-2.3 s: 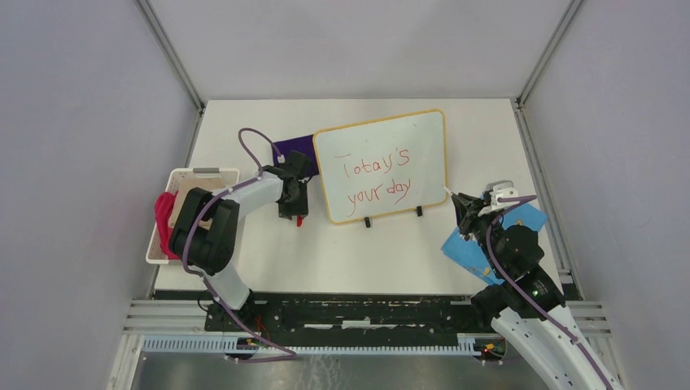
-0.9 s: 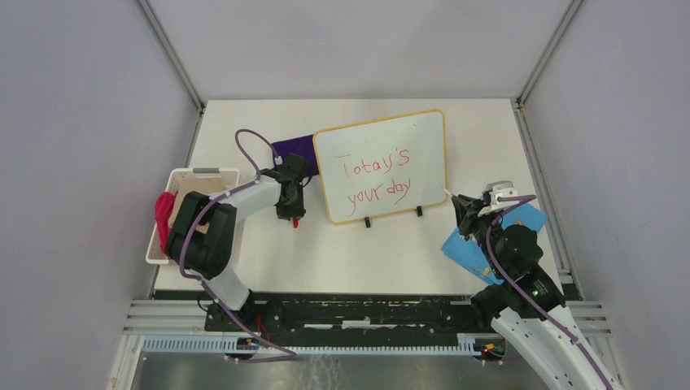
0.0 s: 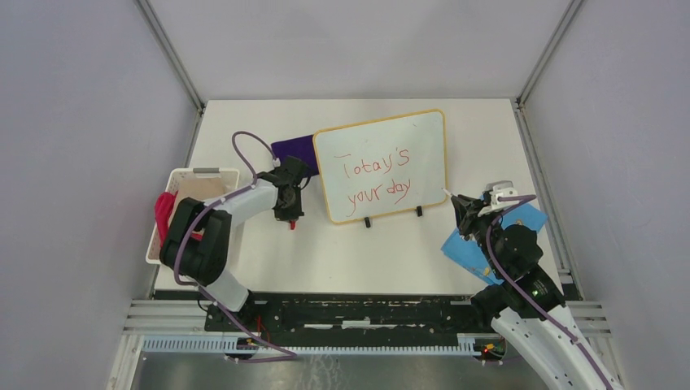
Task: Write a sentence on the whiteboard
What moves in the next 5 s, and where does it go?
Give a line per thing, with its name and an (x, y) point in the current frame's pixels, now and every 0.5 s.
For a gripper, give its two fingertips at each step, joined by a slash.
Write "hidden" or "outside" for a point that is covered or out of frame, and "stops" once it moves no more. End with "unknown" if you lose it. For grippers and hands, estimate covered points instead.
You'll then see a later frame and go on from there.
red marker cap: (292, 224) (289, 203) (301, 187) (313, 172) (319, 155) (324, 143) (334, 146) (337, 145) (331, 137) stops
white marker pen: (459, 200) (456, 195) (453, 192) (447, 186) (408, 160) (382, 195) (375, 200) (373, 192) (377, 189) (370, 189) (358, 190)
robot's left gripper: (292, 220)/(292, 220) (288, 198)/(288, 198) (294, 193)/(294, 193) (314, 164)/(314, 164) (319, 151)/(319, 151) (323, 137)/(323, 137) (331, 141)/(331, 141) (335, 139)/(335, 139) (326, 127)/(326, 127) stops
robot's right gripper: (453, 196)/(456, 195) (451, 189)/(454, 188) (449, 189)/(452, 188) (444, 175)/(447, 174) (403, 138)/(406, 136) (376, 197)/(379, 194) (372, 196)/(376, 194) (370, 190)/(374, 188) (372, 187)/(376, 185) (366, 194)/(370, 192) (353, 190)/(357, 188)

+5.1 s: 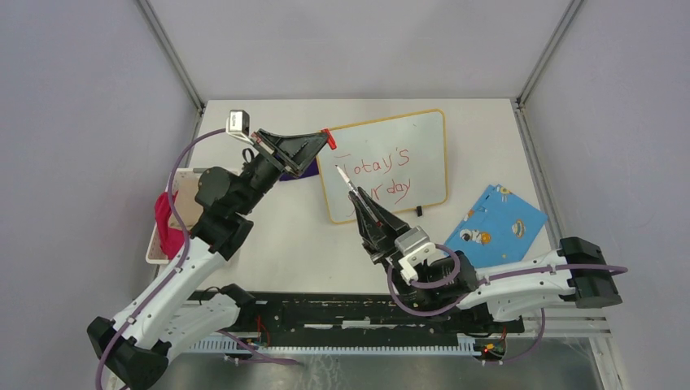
red marker cap: (330, 139) (331, 145) (331, 147) (331, 151) (331, 152) (333, 153) (335, 154) (340, 147) stops
robot's left gripper: (327, 133)/(327, 133) (327, 139)/(327, 139) (328, 141)/(328, 141) (328, 143)/(328, 143) (329, 145)/(329, 145) (330, 146)/(330, 146) (333, 149)/(333, 149) (338, 143)/(338, 143) stops
robot's right gripper: (352, 190)/(356, 188) (353, 188)/(357, 186) (352, 186)/(357, 184) (350, 187)/(354, 185) (351, 187)/(355, 185) (351, 187)/(355, 184) (350, 184)/(355, 182) (349, 175)/(354, 173) stops

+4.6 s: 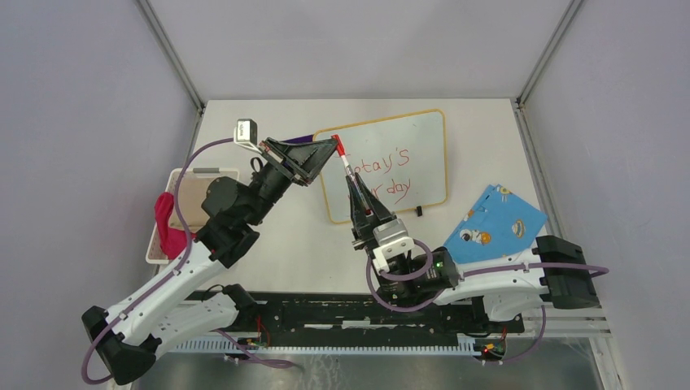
red marker cap: (339, 145) (336, 145) (335, 143) (335, 139) (335, 137) (340, 137) (341, 139) (343, 140) (363, 139) (378, 141) (377, 144)
white marker pen: (353, 178) (351, 178) (350, 177) (350, 171) (350, 169) (355, 169) (357, 171) (359, 171) (381, 169) (398, 170) (397, 173)
robot's left gripper: (338, 141)/(338, 141) (336, 141)/(336, 141) (334, 140)/(334, 140) (336, 135)/(336, 135) (335, 134)/(335, 134) (343, 138)/(343, 138) (352, 150)/(350, 150) (352, 152)/(348, 153) (351, 150)/(349, 150) (359, 131)/(359, 132) (374, 135)/(374, 138)
robot's right gripper: (349, 174)/(354, 172) (349, 174)/(354, 172) (347, 173)/(351, 171) (347, 167)/(352, 166) (348, 166)/(353, 164) (352, 163)/(357, 161) (353, 162)/(358, 160) (354, 163)/(359, 161) (374, 162)/(378, 161) (402, 164)/(406, 162) (398, 167)/(401, 165)

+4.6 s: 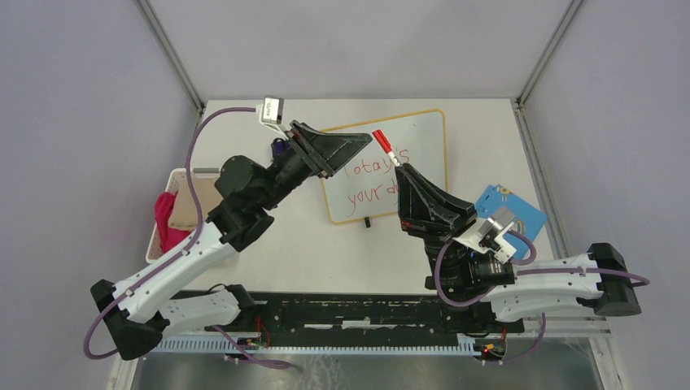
red marker cap: (382, 141) (375, 145) (369, 149) (365, 148) (363, 146) (363, 144) (359, 142) (357, 137) (364, 130) (362, 136) (356, 148)
white marker pen: (402, 170) (395, 174) (389, 177) (384, 177) (382, 176) (381, 174) (378, 171) (377, 167) (383, 161) (383, 166) (381, 175)
robot's left gripper: (368, 135)/(370, 135) (373, 133)/(373, 136) (373, 133)/(373, 135) (373, 134)/(373, 134) (373, 132)/(373, 133) (371, 130)/(371, 130) (369, 128)/(369, 128) (375, 137)/(376, 137) (389, 175)/(393, 179) (380, 175)/(389, 183) (379, 170)/(386, 181)
robot's right gripper: (401, 165)/(405, 163) (397, 167)/(400, 165) (386, 171)/(389, 169) (383, 171)/(387, 169) (381, 168)/(384, 166) (378, 163)/(382, 161) (375, 160)/(379, 158) (374, 158)/(378, 156) (380, 149)/(384, 148) (379, 159)/(382, 156) (374, 169)/(378, 167)

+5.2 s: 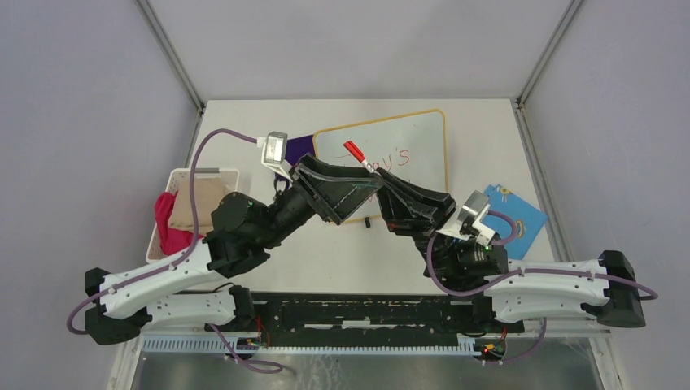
red marker cap: (354, 151) (348, 159) (343, 159) (313, 181) (314, 190) (326, 192) (330, 196) (333, 197) (341, 192) (323, 193) hidden
white marker pen: (379, 178) (375, 183) (370, 184) (331, 206) (329, 215) (340, 218) (343, 221) (345, 221) (354, 219) (335, 217) (309, 233)
robot's left gripper: (376, 169)/(380, 179) (371, 165)/(376, 169) (371, 166)/(372, 167) (325, 181)/(325, 181) (329, 192)/(330, 192) (344, 201)/(345, 202) (330, 188)/(346, 198) (342, 189)/(343, 190) (347, 197)/(357, 202) (348, 205)/(349, 205) (301, 228)/(302, 227)
robot's right gripper: (374, 172)/(377, 169) (368, 179)/(371, 176) (364, 187)/(370, 179) (376, 201)/(396, 183) (345, 224)/(360, 204) (331, 223)/(336, 214) (335, 219)/(335, 218) (337, 218)/(337, 218) (343, 215)/(343, 214) (342, 219)/(346, 212) (366, 228)/(382, 214)

